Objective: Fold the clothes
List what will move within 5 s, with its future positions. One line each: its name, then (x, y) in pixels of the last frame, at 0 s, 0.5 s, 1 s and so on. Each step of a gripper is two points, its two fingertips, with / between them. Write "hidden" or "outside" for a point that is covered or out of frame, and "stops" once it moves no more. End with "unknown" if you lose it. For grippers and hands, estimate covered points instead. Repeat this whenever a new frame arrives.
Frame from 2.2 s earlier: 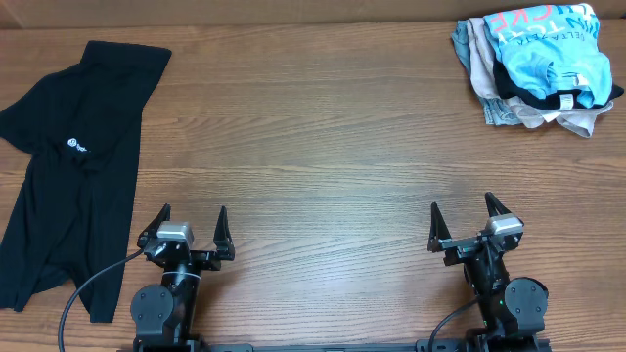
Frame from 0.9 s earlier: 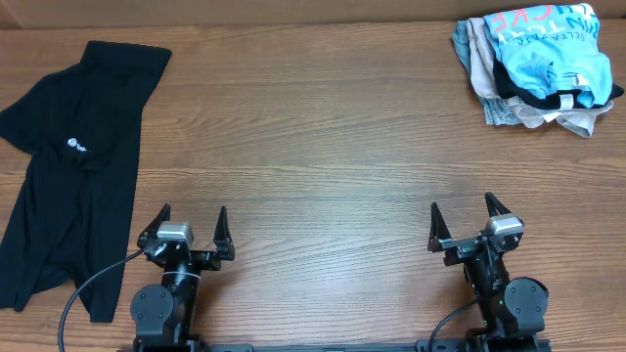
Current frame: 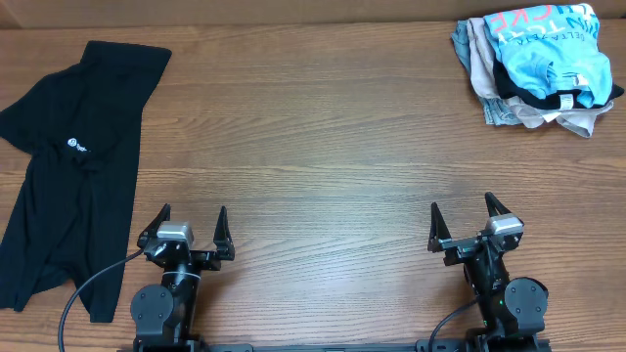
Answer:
robot's left gripper: (170, 204)/(222, 207) (170, 204)/(222, 207) (170, 204)/(222, 207) (168, 205)/(221, 206) (163, 199)/(218, 201) (131, 182)/(197, 184) (126, 122)/(192, 124) (138, 102)/(194, 104) (80, 124)/(129, 114) (61, 152)/(102, 139) (90, 153)/(92, 152)
robot's right gripper: (433, 207)/(486, 196) (433, 207)/(486, 196) (433, 207)/(486, 196) (433, 207)/(486, 196) (435, 203)/(489, 191) (446, 195)/(508, 175) (421, 132)/(473, 111) (383, 127)/(417, 114) (386, 135)/(420, 127) (391, 140)/(424, 134) (393, 142)/(423, 136)

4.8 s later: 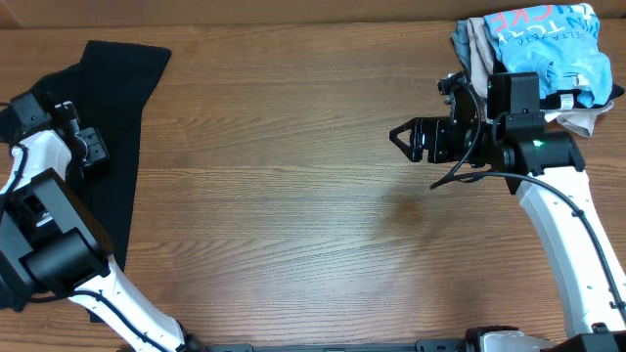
black t-shirt: (78, 168) (78, 168) (96, 172) (207, 161) (274, 154) (274, 154) (274, 154) (274, 154) (268, 150) stops
robot's left gripper: (75, 159)/(100, 150) (93, 132)/(93, 132) (201, 84)/(201, 84) (376, 107)/(383, 111) (359, 99)/(399, 121) (215, 47)/(259, 49) (201, 72)/(227, 68) (215, 78)/(218, 77) (185, 2)/outside (181, 15)/(226, 5) (155, 10)/(216, 5)
robot's right gripper: (392, 142)/(424, 137) (394, 138)/(422, 133) (420, 133)/(446, 133) (491, 120)/(523, 131) (494, 117)/(528, 128) (462, 121)/(496, 128) (440, 128)/(475, 131) (441, 128)/(475, 131) (441, 129)/(473, 132) (441, 123)/(475, 127) (441, 125)/(479, 133)

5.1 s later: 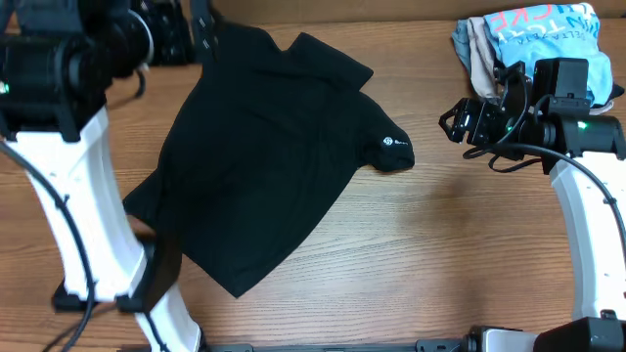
black t-shirt: (264, 147) (264, 147) (264, 147) (264, 147) (264, 145) (265, 139) (266, 133) (266, 130) (278, 118) (340, 117) (376, 99)
robot's left gripper: (159, 16)/(223, 14) (227, 175)/(276, 177) (242, 266)/(275, 264) (248, 272)/(274, 269) (242, 279)/(258, 274) (250, 250)/(250, 250) (247, 198)/(247, 198) (240, 192)/(241, 192) (219, 143)/(219, 143) (129, 61)/(129, 61) (88, 60)/(89, 60)
robot's right gripper: (441, 129)/(479, 137) (441, 116)/(481, 124) (438, 118)/(477, 127) (437, 118)/(475, 127) (437, 118)/(475, 127) (433, 120)/(465, 127) (405, 147)/(430, 152) (397, 159)/(417, 162) (421, 157)/(421, 157) (561, 72)/(561, 72) (580, 78)/(580, 78)

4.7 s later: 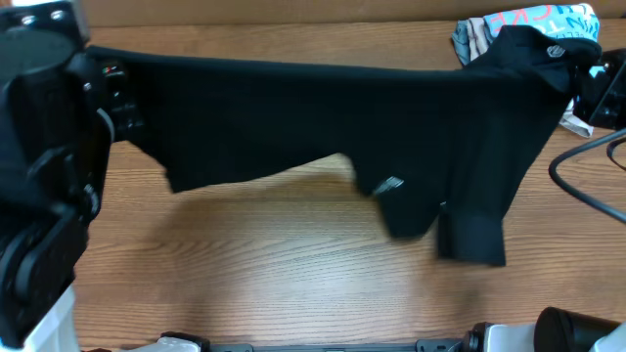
black t-shirt: (377, 122) (375, 83) (373, 43) (362, 27) (324, 90) (327, 109) (321, 163) (317, 160) (315, 155) stops
robot's left gripper: (92, 56)/(92, 56) (105, 21)/(106, 21) outside (163, 24)/(163, 24) (183, 96)/(183, 96) (177, 151)/(178, 151) (213, 240)/(213, 240) (212, 237)/(212, 237) (201, 197)/(202, 196) (185, 200)/(224, 177) (173, 179)/(218, 160)
robot's right gripper: (573, 79)/(573, 79) (573, 26)/(573, 26) outside (500, 15)/(500, 15) (482, 70)/(482, 70) (500, 118)/(501, 118) (475, 228)/(475, 228) (472, 157)/(472, 157) (429, 129)/(429, 129) (418, 137)/(445, 145) (443, 173)/(463, 184)

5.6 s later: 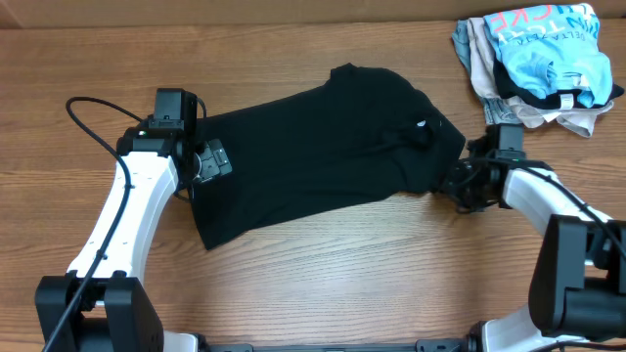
robot's right gripper: (434, 187)/(444, 192) (426, 179)/(430, 181) (418, 184)/(432, 188) (409, 188)/(415, 189) (414, 194)/(416, 195) (398, 186)/(413, 188) (414, 181)/(415, 181) (416, 180)/(416, 180) (412, 160)/(414, 160) (406, 167)/(416, 169) (407, 196)/(429, 201)

